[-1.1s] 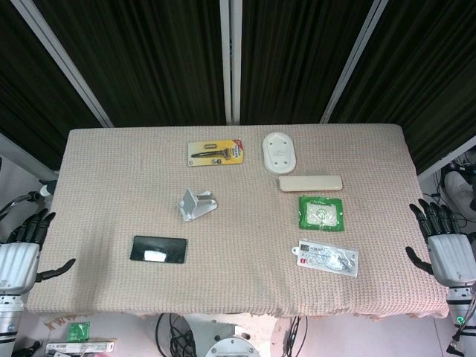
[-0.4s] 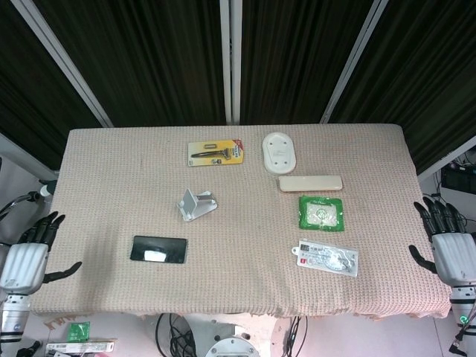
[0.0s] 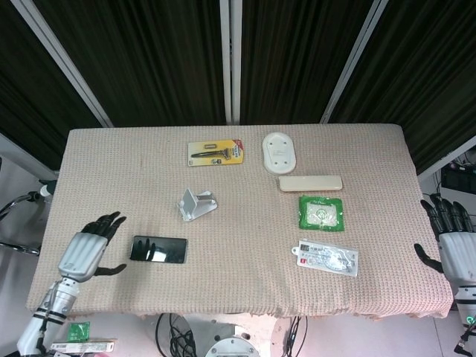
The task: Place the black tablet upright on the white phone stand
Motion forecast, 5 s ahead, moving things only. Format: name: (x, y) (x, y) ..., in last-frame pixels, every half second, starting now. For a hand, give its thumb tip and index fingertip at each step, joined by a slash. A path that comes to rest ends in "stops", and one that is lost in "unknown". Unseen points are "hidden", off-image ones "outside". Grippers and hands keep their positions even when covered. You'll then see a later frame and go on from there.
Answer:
black smartphone: (158, 249) (158, 249) (158, 249) (158, 249) (158, 249) (158, 249) (157, 247) (152, 239) (154, 221) (169, 200) (182, 194)
left robot hand: (126, 265)/(126, 217) (163, 270)/(167, 228) (169, 268)/(176, 231) (165, 265)/(173, 234) (164, 264)/(172, 235) (163, 263)/(173, 234) (162, 261)/(171, 233) (160, 253)/(165, 224) (163, 234)/(162, 206) (178, 211)/(171, 189) (190, 205)/(182, 183)
right robot hand: (415, 245)/(421, 201) (424, 243)/(431, 198) (423, 244)/(431, 200) (424, 245)/(432, 201) (424, 246)/(431, 202) (424, 246)/(432, 202) (424, 246)/(432, 202) (425, 247)/(433, 202) (426, 246)/(435, 202) (428, 246)/(438, 201) (429, 247)/(440, 202)

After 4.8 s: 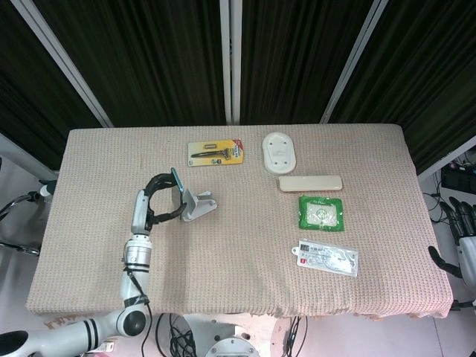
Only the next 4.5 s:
black smartphone: (177, 193) (190, 196) stops
left robot hand: (185, 204)/(178, 182) (197, 207)/(189, 184) (199, 208)/(193, 187) (190, 213)/(187, 186) (190, 213)/(187, 186) (195, 210)/(186, 183) (194, 205)/(188, 179) (196, 207)/(181, 173) (185, 210)/(166, 168) (125, 225)/(112, 179)
right robot hand: (429, 247)/(440, 202) (429, 247)/(440, 202) (435, 248)/(446, 204) (435, 249)/(445, 205) (435, 249)/(445, 205) (436, 250)/(446, 205) (436, 250)/(447, 204) (438, 249)/(450, 204) (439, 248)/(451, 203) (431, 250)/(440, 207)

